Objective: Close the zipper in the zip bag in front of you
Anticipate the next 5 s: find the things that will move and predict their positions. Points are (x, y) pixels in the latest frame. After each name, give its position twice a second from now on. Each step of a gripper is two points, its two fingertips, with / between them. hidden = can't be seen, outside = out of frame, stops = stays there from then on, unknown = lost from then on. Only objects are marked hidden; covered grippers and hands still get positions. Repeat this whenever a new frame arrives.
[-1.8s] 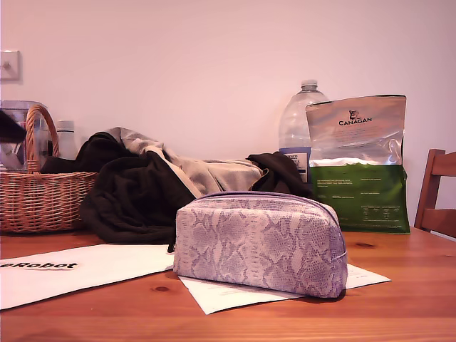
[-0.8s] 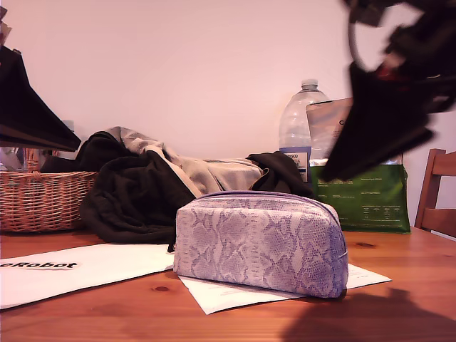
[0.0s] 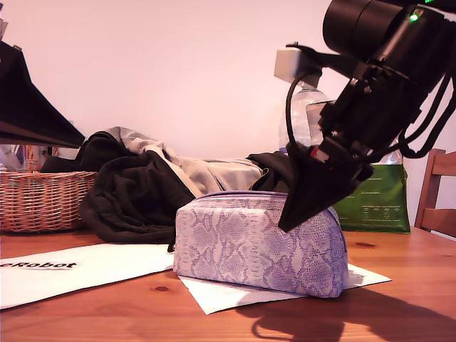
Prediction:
robot's left gripper: (82, 144)/(82, 144) (102, 148)/(102, 148) (133, 196)/(140, 198) (172, 233)/(180, 235) (167, 236)/(176, 239) (171, 237)/(180, 240) (173, 257)/(182, 260) (177, 251)/(186, 253) (180, 244)/(186, 245) (180, 242)/(181, 242) (179, 214)/(180, 215)
robot's right gripper: (281, 230)/(303, 212) (294, 235)/(305, 225) (295, 231)/(302, 225) stops

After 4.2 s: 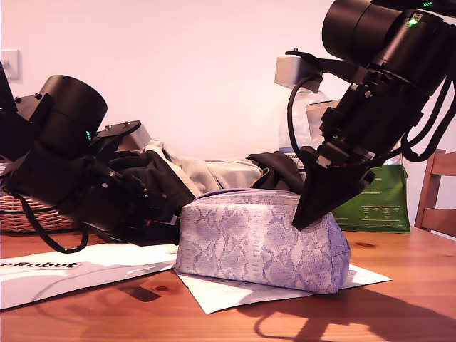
purple snakeskin zip pouch: (263, 240) (263, 239) (264, 238) (270, 241) (268, 237) (265, 231) (265, 234) (264, 238) (268, 242) (271, 247) (275, 247)
robot's left gripper: (184, 243)/(185, 243) (177, 221)/(178, 221) (191, 206)/(192, 206) (213, 200)/(214, 200) (197, 180)/(199, 180) (205, 170)/(206, 170) (228, 165)/(229, 165) (182, 194)/(183, 194) (181, 225)/(182, 225) (186, 226)/(187, 226) (188, 226)/(189, 226)
robot's right gripper: (294, 229)/(300, 224) (297, 228)/(299, 226) (298, 229)/(300, 227) (304, 235)/(306, 234) (308, 237)/(310, 236) (308, 238)/(311, 237) (311, 239)/(314, 238) (304, 241)/(314, 237) (307, 238)/(327, 225) (213, 163)/(240, 160) (218, 225)/(243, 216)

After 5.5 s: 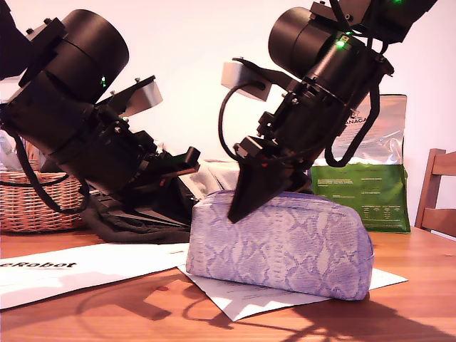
purple snakeskin zip pouch: (280, 244) (278, 242) (277, 242) (275, 241) (273, 240) (272, 240) (272, 240) (269, 241) (262, 240) (256, 240) (261, 214)
robot's left gripper: (193, 226)/(194, 226) (196, 190)/(197, 190) (220, 162)/(221, 162) (234, 152)/(235, 151) (244, 145)/(245, 144) (216, 136)/(231, 130) (202, 166)/(205, 176) (195, 210)/(198, 224) (197, 224)/(198, 229) (196, 231)/(196, 233) (193, 237)/(194, 237)
robot's right gripper: (228, 222)/(239, 219) (233, 220)/(235, 220) (233, 221)/(235, 220) (233, 221)/(235, 220) (233, 219)/(234, 219) (233, 219)/(235, 219) (233, 219)/(234, 219) (227, 221)/(228, 220) (220, 220)/(220, 219) (219, 218)/(223, 209) (234, 106)/(250, 115)

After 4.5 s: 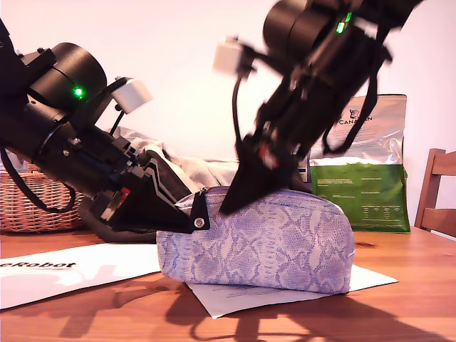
purple snakeskin zip pouch: (256, 240) (261, 214) (266, 189) (271, 163) (271, 152) (281, 153) (283, 156) (282, 164) (273, 190) (261, 207) (263, 212)
robot's left gripper: (196, 231)/(196, 233) (193, 237)/(194, 237) (211, 214)/(211, 213) (216, 163)/(217, 163) (218, 150)/(219, 149) (233, 142)/(234, 141) (240, 135)/(241, 134) (241, 144)/(242, 143) (224, 173)/(225, 173) (212, 178)/(213, 180) (210, 177)/(211, 178)
robot's right gripper: (219, 218)/(223, 209) (234, 106)/(250, 115) (200, 108)/(215, 122) (207, 97)/(219, 112) (223, 106)/(236, 117) (219, 112)/(233, 126) (223, 116)/(230, 123) (225, 122)/(226, 123) (223, 130)/(224, 132) (241, 142)/(242, 143) (262, 158)/(263, 159)

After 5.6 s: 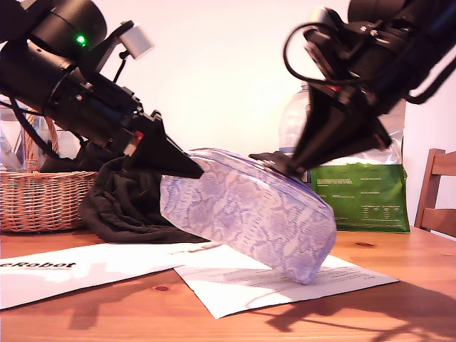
purple snakeskin zip pouch: (249, 212) (232, 191) (227, 166) (225, 176) (223, 192) (242, 202) (258, 231) (257, 235) stops
white printed paper sheet: (272, 274) (272, 274) (272, 274) (272, 274) (272, 274) (275, 274) (287, 275) stops
robot's left gripper: (198, 175)/(199, 176) (184, 156)/(185, 156) (181, 123)/(182, 122) (187, 131)/(188, 130) (183, 154)/(184, 153) (205, 162)/(206, 161) (210, 217)/(211, 216) (205, 230)/(209, 228) (203, 229)/(210, 233) (189, 175)/(194, 182) (168, 103)/(171, 102)
robot's right gripper: (292, 173)/(293, 174) (334, 197)/(336, 198) (340, 206)/(341, 206) (332, 242)/(334, 242) (347, 227)/(368, 234) (364, 106)/(365, 106) (371, 109)/(372, 110) (370, 109)/(371, 109) (370, 108)/(370, 109) (360, 101)/(360, 102) (326, 70)/(326, 70)

